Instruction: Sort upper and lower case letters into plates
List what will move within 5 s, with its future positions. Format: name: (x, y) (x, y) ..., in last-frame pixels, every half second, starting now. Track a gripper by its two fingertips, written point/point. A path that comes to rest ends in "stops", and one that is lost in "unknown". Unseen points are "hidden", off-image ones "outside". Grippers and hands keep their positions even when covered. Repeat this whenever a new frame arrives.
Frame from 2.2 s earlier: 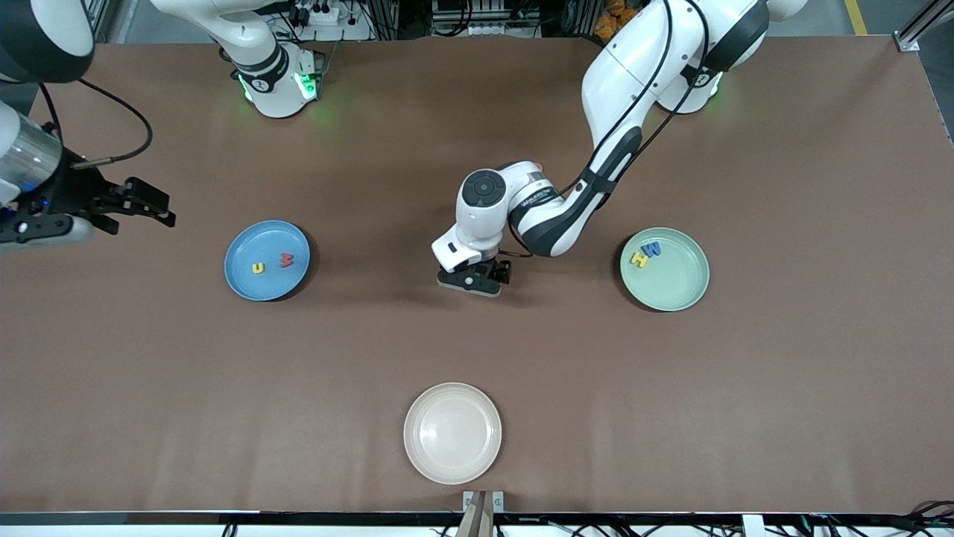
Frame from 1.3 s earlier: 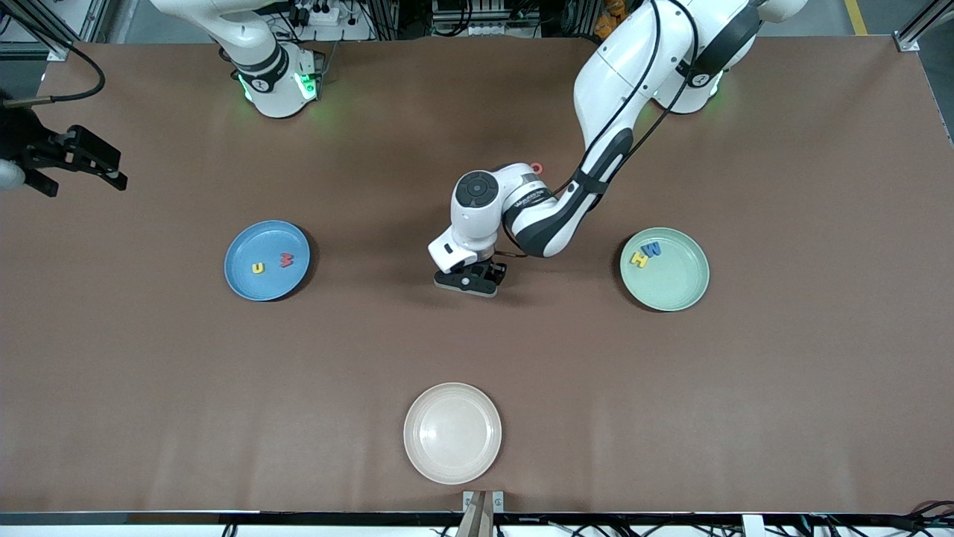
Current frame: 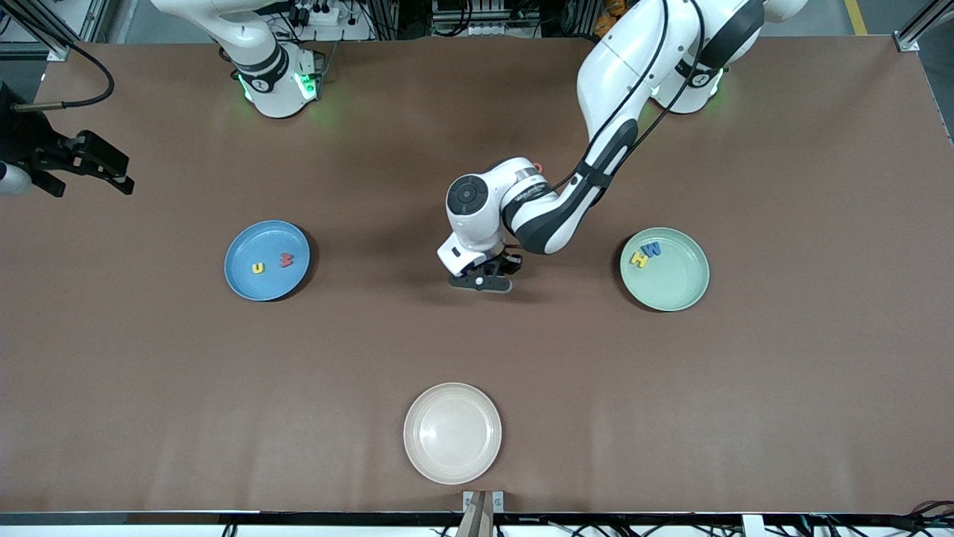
robot's left gripper: (489, 275)/(501, 276) (540, 254)/(552, 255) (600, 241)/(612, 244) (645, 255)/(657, 259) (650, 258)/(662, 262) (664, 263)/(684, 272) (618, 251)/(657, 260) (547, 217)/(585, 211) (523, 196)/(557, 182) (510, 176)/(542, 159) (510, 173)/(540, 156)
robot's right gripper: (66, 191)/(130, 189) (73, 193)/(135, 190) (78, 193)/(140, 191) (90, 193)/(151, 190) (104, 194)/(166, 189) (107, 194)/(168, 189) (112, 201)/(172, 196) (90, 199)/(150, 197) (97, 199)/(156, 196) (113, 199)/(172, 195) (116, 199)/(175, 195)

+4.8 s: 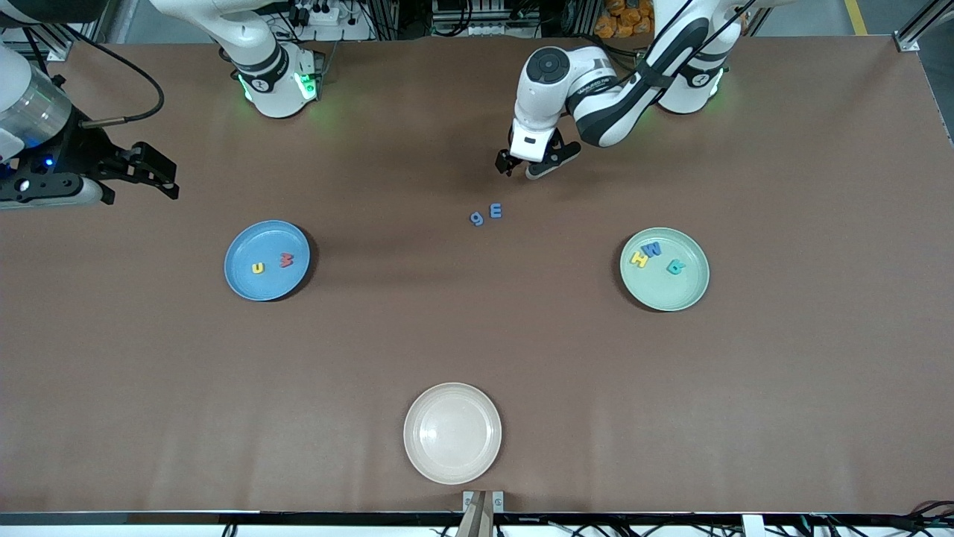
robot's left gripper: (508, 174)/(538, 157) (514, 172)/(545, 157) (522, 182)/(552, 168) (524, 188)/(552, 173) (524, 187)/(552, 172) (517, 178)/(544, 162) (517, 176)/(542, 161) (521, 176)/(538, 166) stops
robot's right gripper: (116, 199)/(175, 194) (125, 200)/(185, 194) (134, 201)/(193, 194) (141, 201)/(200, 194) (149, 207)/(207, 199) (160, 213)/(217, 205) (162, 215)/(219, 206) (166, 215)/(223, 206) (166, 212)/(222, 203) (168, 201)/(224, 191) (165, 203)/(221, 193)

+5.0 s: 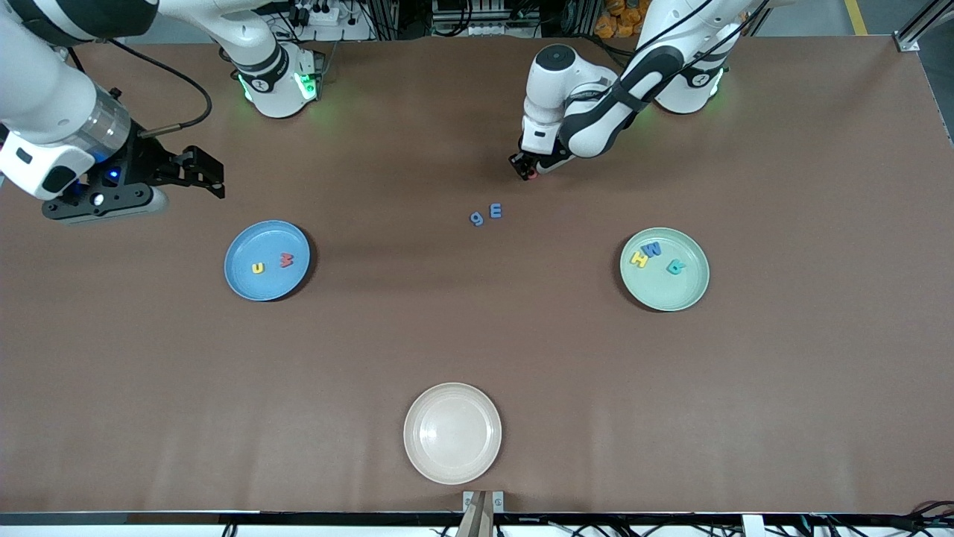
robot's left gripper: (524, 178)/(536, 171) (524, 178)/(535, 172) (526, 186)/(537, 179) (528, 199)/(539, 193) (549, 222)/(561, 217) (581, 226)/(595, 222) (640, 238)/(656, 238) (668, 254)/(684, 255) (643, 267)/(658, 269) stops
robot's right gripper: (164, 203)/(221, 193) (133, 204)/(190, 198) (113, 206)/(174, 201) (110, 208)/(172, 204) (147, 220)/(206, 213) (247, 240)/(302, 229) (324, 251)/(370, 235) (404, 242)/(437, 224) (444, 226)/(466, 210) (456, 224)/(475, 210) (465, 222)/(482, 207)

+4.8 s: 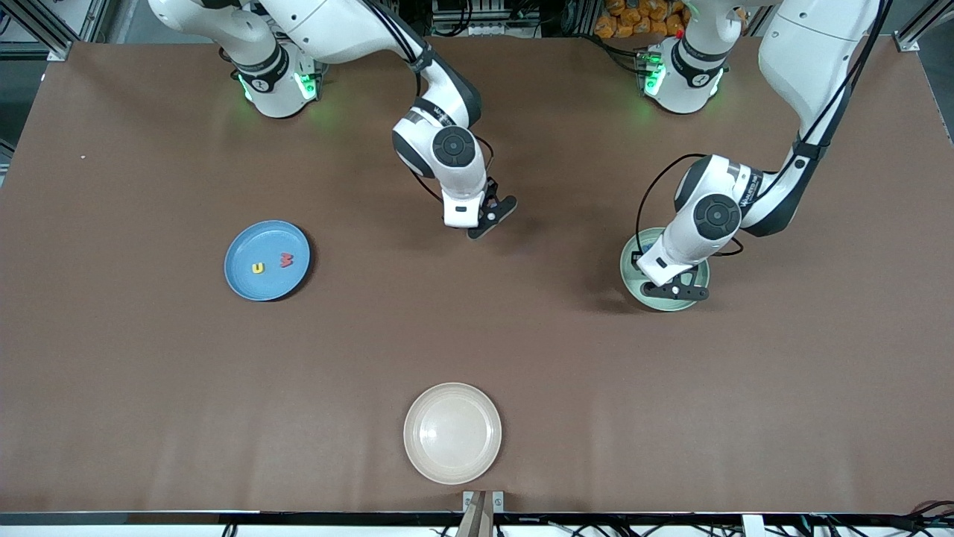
blue letter g: hidden hidden hidden hidden hidden hidden hidden (374, 251) hidden hidden (298, 267)
robot's left gripper: (645, 272)/(660, 273) (651, 273)/(666, 274) (643, 273)/(678, 277) (663, 275)/(704, 282) (691, 271)/(734, 278) (715, 266)/(762, 272) (736, 254)/(786, 255) (778, 238)/(835, 238) (790, 211)/(854, 213) (780, 204)/(844, 207) (779, 204)/(843, 207)
robot's right gripper: (464, 223)/(481, 208) (466, 221)/(482, 207) (464, 222)/(479, 209) (465, 222)/(479, 211) (466, 223)/(478, 213) (469, 223)/(477, 217) (446, 229)/(455, 223) (360, 246)/(372, 242) (269, 270)/(281, 267) (260, 261)/(272, 259) (235, 264)/(269, 259)

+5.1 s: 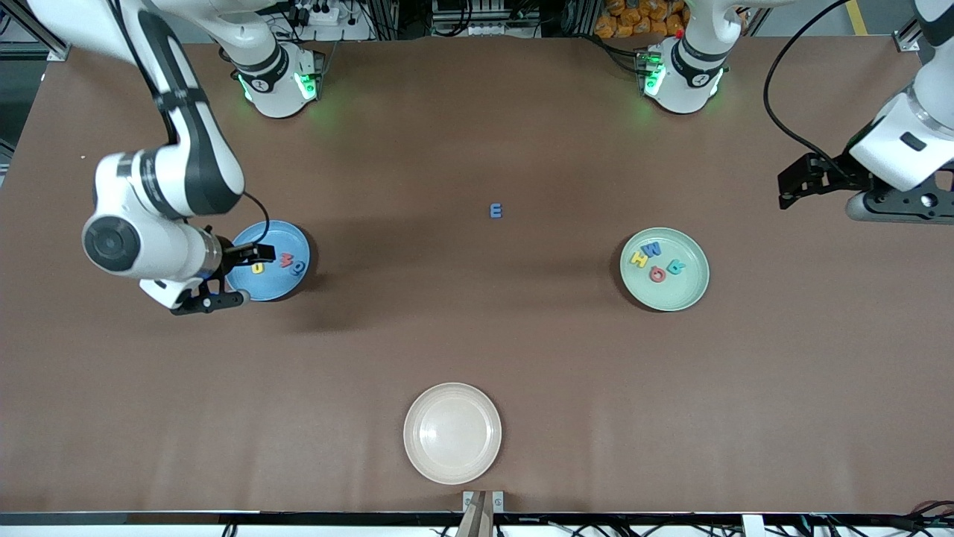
robot's left gripper: (783, 205)/(847, 208) (802, 205)/(869, 206) (785, 197)/(850, 201) (775, 194)/(839, 196) (777, 194)/(840, 196) (789, 197)/(852, 198) (825, 199)/(887, 195) (825, 197)/(887, 193) (838, 197)/(900, 191) (838, 197)/(900, 191) (850, 197)/(912, 190)
robot's right gripper: (227, 264)/(268, 258) (312, 244)/(356, 242) (396, 217)/(440, 216) (445, 212)/(485, 211) (473, 200)/(509, 199) (479, 215)/(511, 210) (481, 217)/(510, 212) (491, 215)/(504, 213) (495, 220)/(505, 218) (424, 259)/(436, 258) (298, 255)/(312, 252)

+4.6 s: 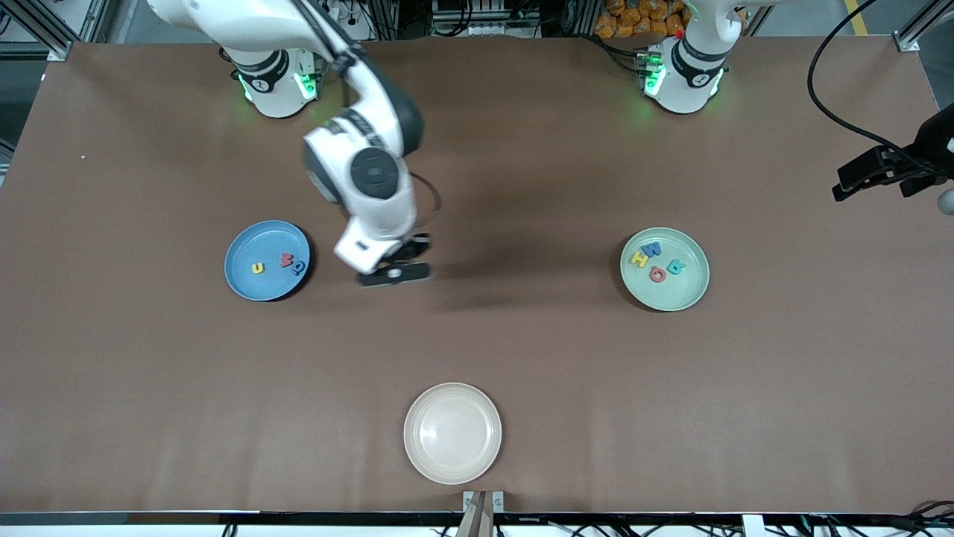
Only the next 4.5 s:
robot's left gripper: (838, 197)/(900, 191) (857, 197)/(918, 189) stops
robot's right gripper: (390, 262)/(402, 261) (269, 253)/(282, 251) (216, 238)/(228, 237) (212, 242)/(243, 238) (175, 243)/(224, 238) (127, 221)/(183, 218) (79, 196)/(141, 194) (77, 175)/(137, 172) (82, 173)/(140, 170) (86, 175)/(143, 172)

